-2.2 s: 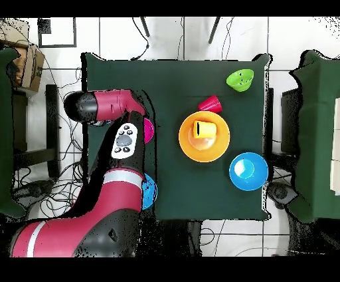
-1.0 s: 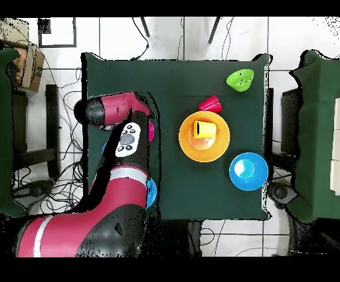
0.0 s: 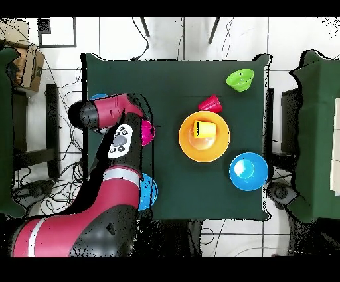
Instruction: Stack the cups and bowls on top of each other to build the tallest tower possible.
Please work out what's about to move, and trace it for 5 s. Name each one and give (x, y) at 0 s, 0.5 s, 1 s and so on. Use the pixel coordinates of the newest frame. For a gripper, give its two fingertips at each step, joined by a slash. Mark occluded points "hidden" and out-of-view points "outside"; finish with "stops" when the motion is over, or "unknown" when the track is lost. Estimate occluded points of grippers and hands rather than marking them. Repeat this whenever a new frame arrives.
gripper: (121, 116)/(129, 119) (123, 114)/(132, 118) (124, 114)/(133, 119) (122, 108)/(132, 114) (105, 109)/(115, 114) (99, 112)/(109, 116) (105, 115)/(114, 119) (109, 115)/(118, 118) (113, 118)/(122, 121) (115, 114)/(124, 117) (115, 111)/(124, 114)

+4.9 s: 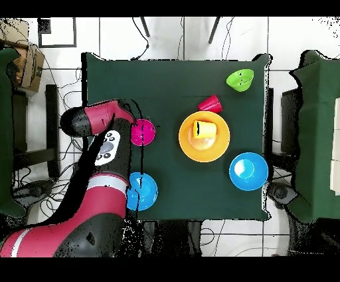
translucent blue bowl: hidden hidden (112, 105) (114, 105) (115, 105) (113, 97) (104, 85) (109, 89) (135, 102) (145, 114) (139, 117)
gripper: (115, 112)/(124, 115) (117, 111)/(125, 114) (124, 112)/(124, 112) (128, 110)/(128, 110) (127, 109)/(127, 109) (121, 101)/(121, 101) (113, 90)/(113, 90) (115, 93)/(115, 93) (143, 106)/(143, 106) (157, 119)/(157, 119) (151, 122)/(151, 122)

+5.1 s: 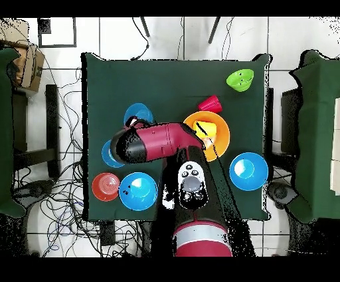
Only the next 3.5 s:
translucent blue bowl: (138, 118) (132, 118) (140, 113) (156, 114) (171, 121) (173, 129) (179, 129) (189, 132)
gripper: (148, 121)/(148, 121) (147, 122)/(147, 122) (157, 117)/(157, 117) (174, 118)/(174, 118) (188, 124)/(188, 124) (187, 131)/(187, 131) (195, 131)/(195, 131) (205, 132)/(205, 132)

